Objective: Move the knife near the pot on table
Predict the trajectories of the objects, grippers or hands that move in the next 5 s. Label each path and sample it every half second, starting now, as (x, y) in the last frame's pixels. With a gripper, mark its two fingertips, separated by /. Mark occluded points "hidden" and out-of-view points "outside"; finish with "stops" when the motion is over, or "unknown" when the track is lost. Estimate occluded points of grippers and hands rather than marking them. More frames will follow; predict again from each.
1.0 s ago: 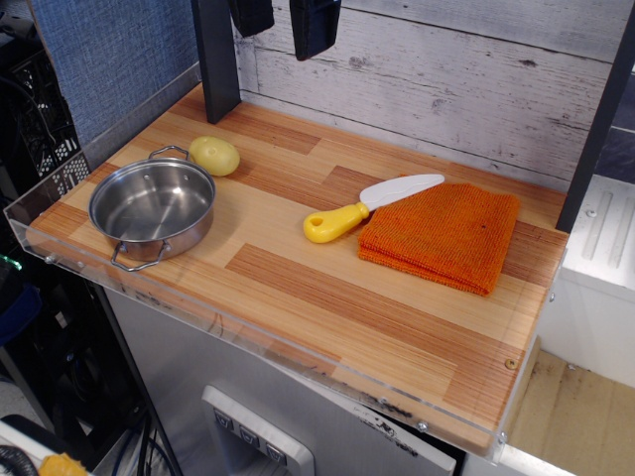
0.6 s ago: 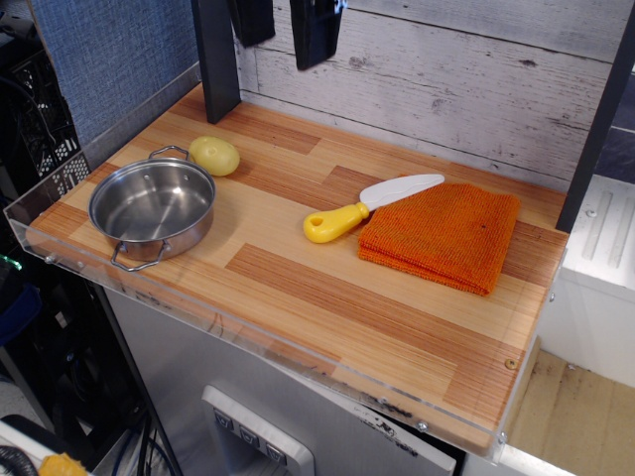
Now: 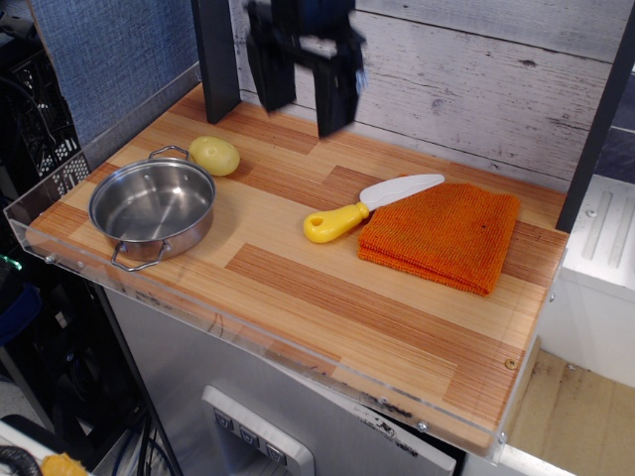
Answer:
yellow-handled toy knife: (368, 207) (368, 207) (368, 207) (368, 207) (368, 207) (368, 204) (375, 191) (349, 86) (276, 99) (253, 143) (288, 160)
black robot gripper: (279, 107)/(335, 133) (310, 173)/(366, 202) (323, 179)/(375, 208) (312, 191)/(360, 219) (311, 211)/(356, 241) (311, 215)/(344, 238) (320, 206)/(350, 225) (295, 121)/(330, 135) (226, 133)/(266, 147) (206, 173)/(245, 185) (245, 183)/(281, 195)

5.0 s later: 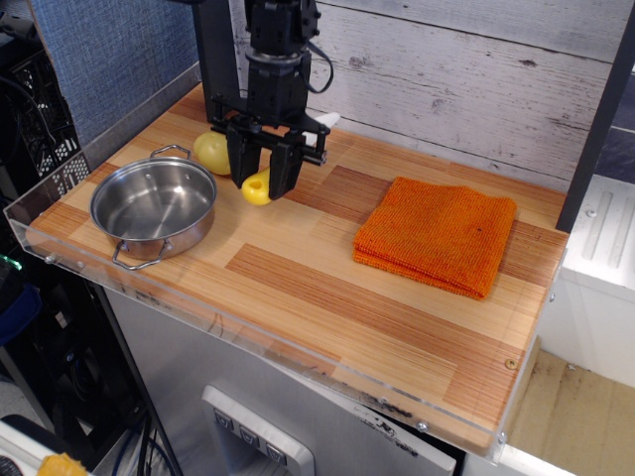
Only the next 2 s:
yellow-handled toy knife: (288, 160) (288, 150) (274, 170) stops
black robot gripper: (245, 183)/(281, 195) (246, 171)/(285, 183) (228, 176)/(285, 193) (230, 130)/(290, 147) (223, 46)/(290, 66)

